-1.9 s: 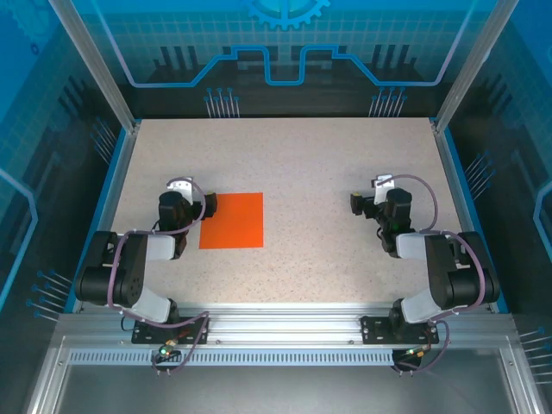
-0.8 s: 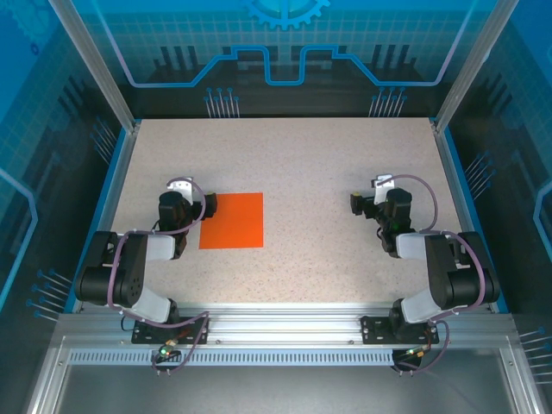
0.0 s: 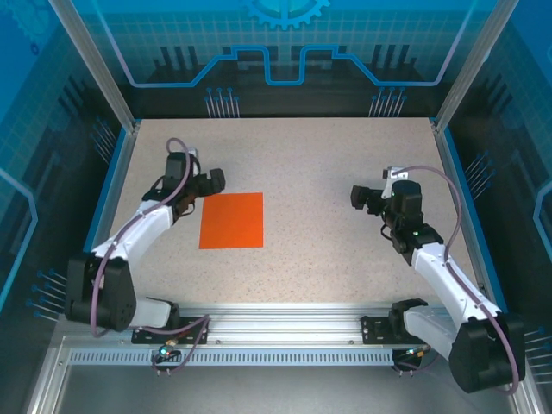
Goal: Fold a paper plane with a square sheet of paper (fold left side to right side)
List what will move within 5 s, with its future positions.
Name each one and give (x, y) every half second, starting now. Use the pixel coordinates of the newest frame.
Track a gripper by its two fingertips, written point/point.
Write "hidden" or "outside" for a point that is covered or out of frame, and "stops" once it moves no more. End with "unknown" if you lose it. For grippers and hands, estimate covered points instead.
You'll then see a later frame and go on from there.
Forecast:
orange paper sheet: (232, 221) (232, 221) (237, 220) (275, 218) (283, 218) (288, 218) (288, 218) (287, 218) (285, 217) (287, 211) (301, 190)
robot's left gripper: (188, 182)/(217, 177) (226, 213)/(243, 213) (238, 217)/(249, 217) (275, 215)/(286, 215) (286, 213)/(299, 212) (261, 218)/(274, 216) (258, 229)/(271, 226) (258, 229)/(271, 226) (258, 228)/(273, 224) (239, 202)/(256, 195) (249, 174)/(260, 176)
robot's right gripper: (359, 187)/(389, 190) (352, 207)/(380, 211) (352, 209)/(380, 213) (350, 210)/(379, 214) (348, 212)/(376, 217) (315, 201)/(343, 202) (295, 197)/(321, 197) (287, 208)/(311, 207) (289, 214)/(301, 213) (289, 207)/(297, 206) (308, 182)/(313, 179)

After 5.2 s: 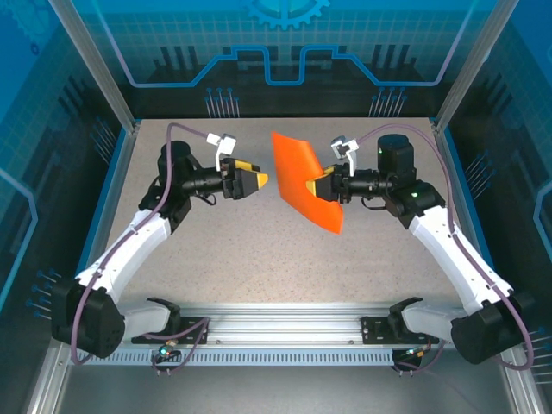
orange paper sheet: (306, 182) (300, 185) (302, 185) (291, 200) (281, 215) (273, 227) (275, 229) (282, 229) stops
robot's left gripper: (259, 169)/(267, 177) (276, 174)/(278, 180) (279, 175)/(279, 175) (276, 201)/(276, 201) (261, 209)/(261, 209) (250, 210)/(250, 210) (258, 212)/(267, 208) (275, 216)/(284, 212) (279, 215)/(279, 215) (277, 216)/(280, 215) (264, 218)/(277, 213)
robot's right gripper: (307, 184)/(310, 180) (308, 188)/(311, 182) (323, 184)/(346, 174) (329, 201)/(352, 202) (307, 210)/(322, 213) (291, 217)/(300, 220) (288, 221)/(297, 223) (295, 219)/(305, 222) (287, 214)/(296, 218) (288, 219)/(288, 219) (294, 223)/(294, 223)

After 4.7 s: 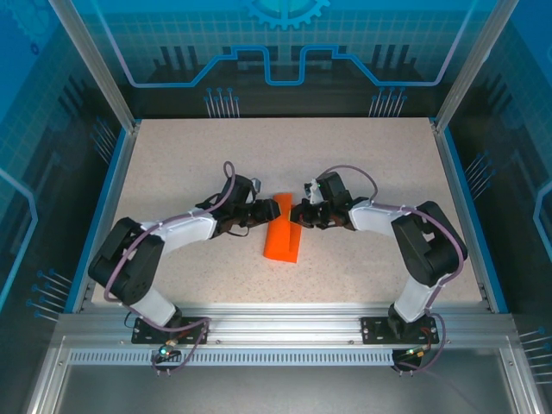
robot's left gripper: (267, 216)/(278, 212) (266, 222)/(278, 218) (271, 227)/(280, 225) (272, 228)/(281, 226) (272, 228)/(281, 226) (272, 228)/(282, 227) (272, 228)/(282, 227) (272, 228)/(282, 227) (272, 228)/(282, 227) (271, 228)/(284, 226) (275, 212)/(285, 212)
robot's right gripper: (290, 219)/(290, 219) (295, 225)/(295, 225) (297, 224)/(305, 226) (315, 217)/(333, 223) (316, 218)/(335, 224) (316, 218)/(335, 224) (315, 218)/(334, 224) (308, 222)/(318, 225) (298, 224)/(298, 224) stops

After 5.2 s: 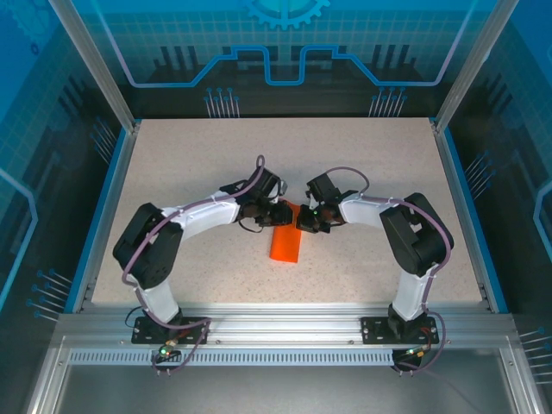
robot's left gripper: (286, 221)/(290, 221) (280, 231)/(282, 231) (276, 231)/(278, 231) (263, 229)/(264, 228) (281, 231)/(283, 231) (280, 234)/(282, 234) (280, 234)/(282, 234) (280, 234)/(282, 234) (278, 238)/(280, 238) (269, 258)/(270, 257) (265, 252)/(268, 252)
robot's right gripper: (299, 228)/(300, 228) (299, 228)/(300, 228) (299, 228)/(300, 228) (299, 228)/(300, 228) (299, 228)/(300, 228) (299, 227)/(299, 227) (285, 211)/(286, 211) (281, 216)/(281, 216) stops

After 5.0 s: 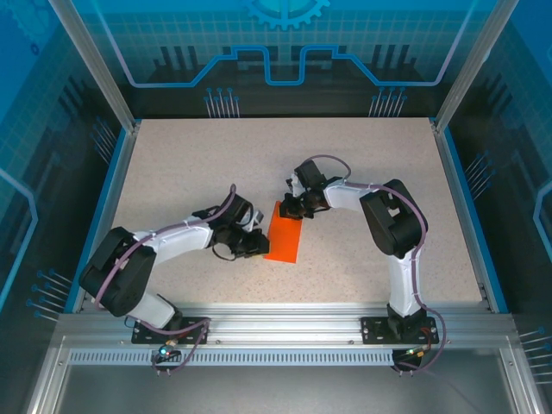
orange paper sheet: (284, 232) (284, 232) (286, 231) (287, 230) (287, 229) (287, 229) (287, 230) (287, 230) (289, 230) (290, 228) (294, 227)
robot's left gripper: (265, 253)/(268, 252) (276, 237)/(279, 236) (279, 238)/(281, 237) (281, 238)/(283, 238) (282, 239)/(284, 238) (283, 235)/(287, 234) (284, 230)/(286, 230) (284, 227)/(286, 226) (285, 215)/(287, 215) (287, 207)/(289, 207) (286, 197)/(288, 196)
robot's right gripper: (281, 216)/(282, 216) (281, 216)/(281, 216) (280, 214)/(282, 214) (289, 207)/(292, 207) (291, 242)/(292, 242) (294, 247)/(294, 247) (294, 247)/(294, 247) (295, 247)/(295, 247) (295, 247)/(295, 247) stops

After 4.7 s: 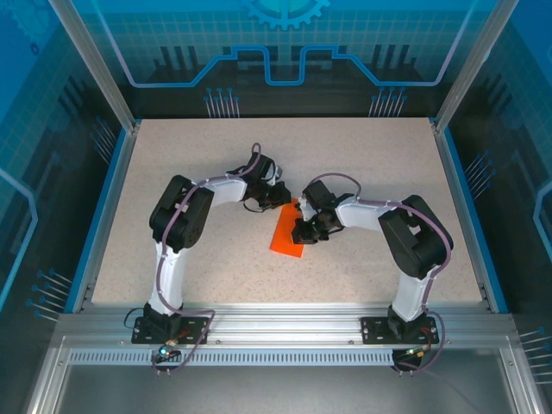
orange paper sheet: (291, 228) (296, 227) (300, 227) stops
robot's left gripper: (287, 203)/(289, 202) (286, 197)/(288, 196) (269, 184)/(273, 182) (289, 213)/(293, 211) (291, 222)/(295, 220) (291, 222)/(295, 220) (279, 219)/(292, 217) (291, 237)/(309, 250) (301, 243)/(322, 263) (300, 242)/(315, 258) (306, 249)/(307, 249)
robot's right gripper: (296, 243)/(296, 243) (297, 243)/(298, 243) (307, 243)/(309, 243) (310, 230)/(320, 231) (316, 238)/(325, 241) (312, 242)/(320, 246) (310, 234)/(316, 239) (305, 216)/(311, 221) stops

